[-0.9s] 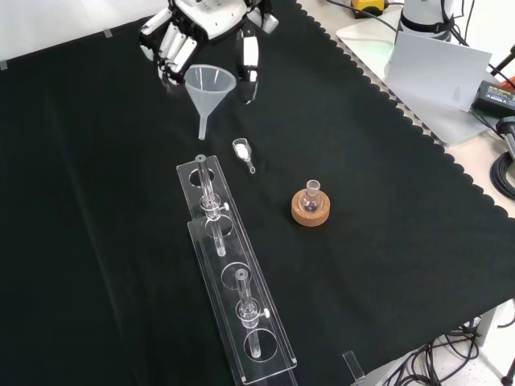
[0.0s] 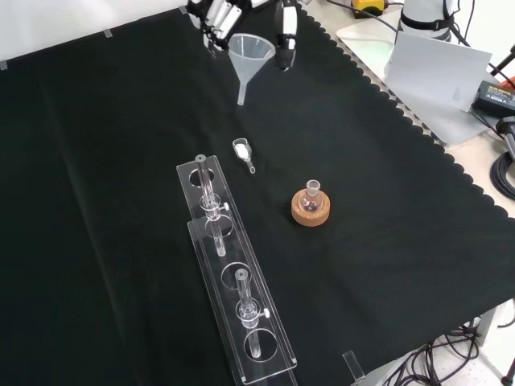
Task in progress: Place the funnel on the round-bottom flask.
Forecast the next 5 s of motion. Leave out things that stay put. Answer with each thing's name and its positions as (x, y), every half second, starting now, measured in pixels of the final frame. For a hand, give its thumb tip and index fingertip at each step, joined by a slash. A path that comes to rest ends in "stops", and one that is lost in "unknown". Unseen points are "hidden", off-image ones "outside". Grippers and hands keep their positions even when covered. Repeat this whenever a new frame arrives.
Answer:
translucent plastic funnel: (249, 60) (271, 77) (283, 92) (292, 104) (301, 115) (311, 125) (316, 136) (317, 143) (312, 145) (309, 147) (311, 151)
white five-fingered robot hand: (283, 66)/(217, 55) (305, 80)/(242, 75) (316, 96)/(254, 94) (323, 107)/(263, 108) (332, 117)/(273, 119) (342, 127)/(283, 130) (347, 138)/(288, 144) (347, 146)/(289, 154) (342, 148)/(283, 156) (340, 150)/(280, 158) (341, 154)/(282, 163)

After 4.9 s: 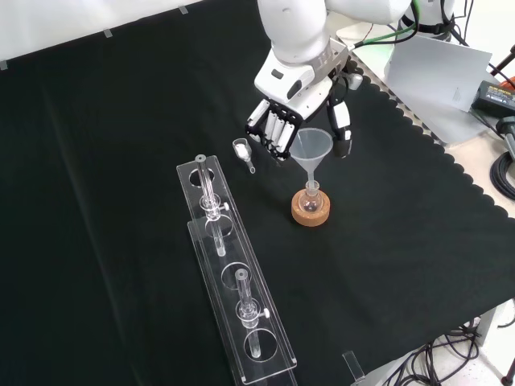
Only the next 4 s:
translucent plastic funnel: (311, 150) (311, 152) (314, 162) (311, 163) stops
white five-fingered robot hand: (341, 154)/(282, 162) (342, 155)/(283, 164) (344, 165)/(286, 175) (341, 166)/(283, 177) (341, 171)/(282, 180) (339, 174)/(281, 183) (335, 170)/(276, 182) stops

